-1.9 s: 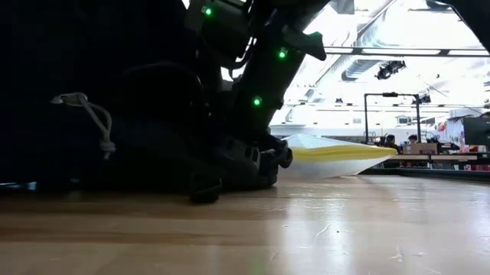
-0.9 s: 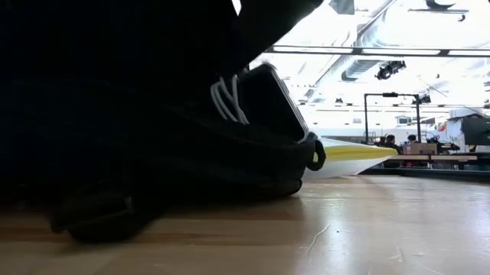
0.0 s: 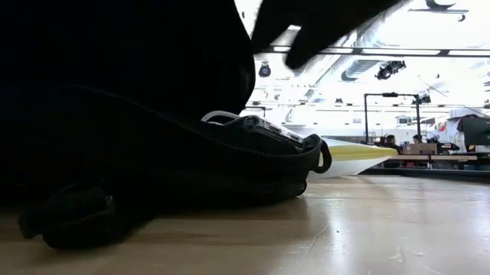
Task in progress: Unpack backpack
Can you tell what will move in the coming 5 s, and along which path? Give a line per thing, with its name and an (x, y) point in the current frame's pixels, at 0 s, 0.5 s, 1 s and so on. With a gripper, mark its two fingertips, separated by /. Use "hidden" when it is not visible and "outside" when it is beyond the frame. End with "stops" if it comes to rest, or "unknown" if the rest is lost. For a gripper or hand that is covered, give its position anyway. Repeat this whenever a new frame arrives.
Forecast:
black backpack: (134, 113) (131, 112) (125, 110) (122, 107) (122, 106) (125, 108) stops
phone wrapped in white cable: (253, 137) (243, 141) (223, 146) (200, 139) (229, 121) (318, 95) (392, 85) (425, 118) (453, 151) (433, 164) (428, 171)
robot's right gripper: (289, 67)/(257, 56) (279, 145)/(264, 121) (240, 164)/(233, 141) (215, 160)/(215, 143) (207, 133)/(207, 131) (332, 40)/(331, 39) (446, 97)/(446, 96) (462, 118)/(463, 116) (483, 153)/(485, 151) (457, 162)/(465, 154) (431, 127)/(449, 111)

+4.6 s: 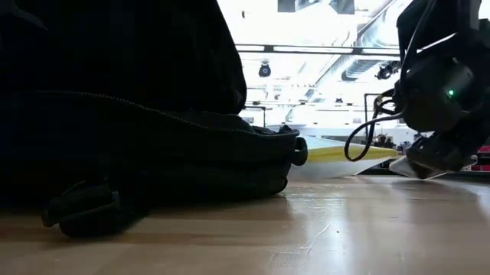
black backpack: (126, 109) (126, 109) (124, 110) (123, 112) (124, 117) (123, 124) (122, 131) (122, 135) (127, 137) (124, 142) (114, 148)
robot's left gripper: outside outside (39, 24)/(39, 24) (118, 17)/(118, 17) outside (19, 68)/(12, 67) (75, 68)/(74, 71) (51, 83)/(48, 92) (68, 11)/(60, 9) (83, 0)/outside (124, 135)/(118, 140)
robot's right gripper: (460, 165)/(470, 154) (420, 120)/(438, 106) (359, 88)/(374, 82) (329, 102)/(342, 96) (326, 107)/(338, 100) (327, 109)/(339, 102) (326, 109)/(338, 102) (329, 122)/(337, 113) (288, 160)/(287, 147) (267, 158)/(264, 145) (268, 164)/(268, 161)

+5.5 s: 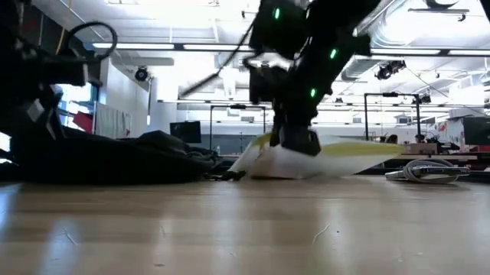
white mesh pouch with yellow zipper: (312, 157) (340, 137) (347, 131) (348, 128) (345, 126) (341, 130) (343, 131) (335, 124) (328, 133) (305, 135) (319, 137)
pink wall charger: hidden (259, 135) (261, 133) (262, 130) (259, 128) (251, 134) (250, 134) (250, 117) (228, 139) (184, 143) (201, 145)
white and light blue tissue pack: hidden (352, 149) (359, 149) (364, 148) (361, 147) (351, 150) (346, 150) (345, 142) (325, 153) (278, 156) (292, 157)
robot's left gripper: (61, 138)/(57, 147) (38, 30)/(14, 20) (181, 36)/(171, 43) (226, 88)/(224, 99) (236, 82)/(236, 84) (225, 91)/(225, 91) (222, 91)/(222, 91) (226, 59)/(226, 59) (191, 88)/(191, 88) (142, 99)/(142, 99) (165, 91)/(165, 91)
robot's right gripper: (272, 143)/(272, 143) (262, 107)/(262, 107) (269, 89)/(269, 89) (262, 85)/(262, 85) (257, 82)/(257, 82) (262, 81)/(266, 78) (216, 54)/(230, 60) (194, 62)/(210, 69) (222, 84)/(222, 84) (273, 126)/(273, 126) (181, 51)/(189, 57)

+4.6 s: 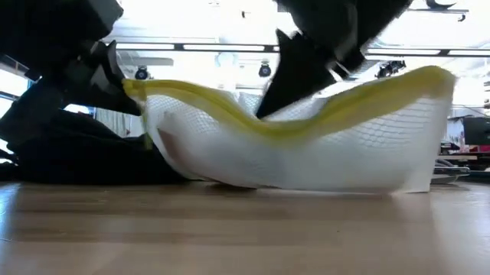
white mesh pouch with yellow zipper: (300, 136) (322, 134) (329, 126) (323, 128) (308, 124) (322, 154) (322, 160) (318, 159) (312, 157) (298, 152) (289, 148)
pink wall charger: (175, 144) (208, 142) (229, 138) (234, 144) (211, 146) hidden hidden hidden hidden hidden (252, 175)
white and light blue tissue pack: (268, 157) (298, 156) (314, 152) (314, 154) (294, 154) (310, 152) (311, 153) (306, 154) stops
robot's left gripper: (143, 99)/(143, 99) (171, 79)/(171, 79) (179, 65)/(179, 65) (170, 73)/(170, 73) (142, 74)/(142, 74) (119, 109)/(119, 109) (169, 72)/(162, 78) (200, 126)/(170, 168) (221, 126)/(219, 131) (161, 142)/(161, 142) (177, 141)/(177, 142)
robot's right gripper: (260, 114)/(260, 114) (178, 73)/(193, 80) (163, 62)/(182, 72) (179, 70)/(180, 70) (240, 118)/(240, 118) (371, 154)/(371, 154) (361, 149)/(361, 149) (355, 148)/(355, 148) (355, 149)/(355, 149) (448, 147)/(448, 147) (453, 122)/(453, 122)

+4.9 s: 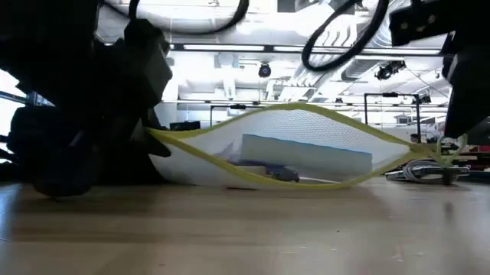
white mesh pouch with yellow zipper: (287, 148) (296, 147) (296, 147) (295, 153) (296, 159) (295, 160) (295, 150) (292, 146) stops
pink wall charger: (249, 175) (266, 177) (266, 179) (266, 179) (273, 180) (270, 181) (283, 152) hidden hidden hidden hidden
robot's left gripper: (170, 142)/(170, 142) (207, 102)/(202, 112) (201, 71)/(196, 84) (185, 79)/(180, 92) (184, 80)/(179, 93) (183, 83)/(178, 96) (184, 83)/(179, 96) (183, 84)/(179, 96) (178, 84)/(173, 96) (204, 79)/(200, 91) (203, 82)/(200, 93)
robot's right gripper: (451, 130)/(451, 130) (368, 47)/(371, 50) (280, 151)/(289, 142) (259, 168)/(268, 159) (277, 200)/(283, 189) (269, 198)/(274, 191) (280, 155)/(279, 160) outside (302, 117)/(312, 116) (239, 146)/(248, 148) (240, 166)/(256, 166)

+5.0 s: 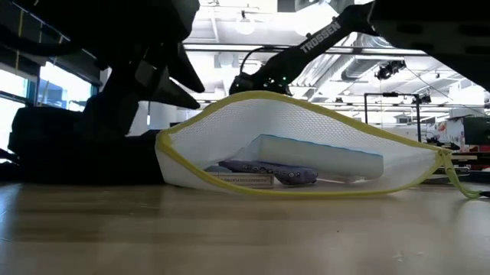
white mesh pouch with yellow zipper: (292, 146) (292, 146) (292, 146) (291, 145) (294, 146) (293, 148) (292, 152) (292, 157) stops
white and light blue tissue pack: (311, 158) (311, 158) (311, 158) (310, 158) (306, 158) (308, 154) (323, 143) (358, 80) (366, 49) (325, 151) hidden
robot's left gripper: (203, 82)/(200, 93) (202, 78)/(200, 89) (198, 72)/(197, 82) (203, 70)/(204, 80) (203, 73)/(203, 83) (203, 73)/(203, 83) (203, 73)/(203, 82) (203, 72)/(203, 82) (203, 71)/(204, 81) (206, 67)/(206, 78) (210, 69)/(210, 79)
robot's right gripper: (240, 166)/(256, 166) (255, 116)/(266, 111) outside/(346, 43) (273, 141)/(266, 125) (285, 152)/(275, 127) (268, 168)/(265, 141) (269, 141)/(267, 129) (364, 10)/(342, 9) (313, 25)/(315, 14) (292, 143)/(292, 135) (300, 164)/(300, 156)

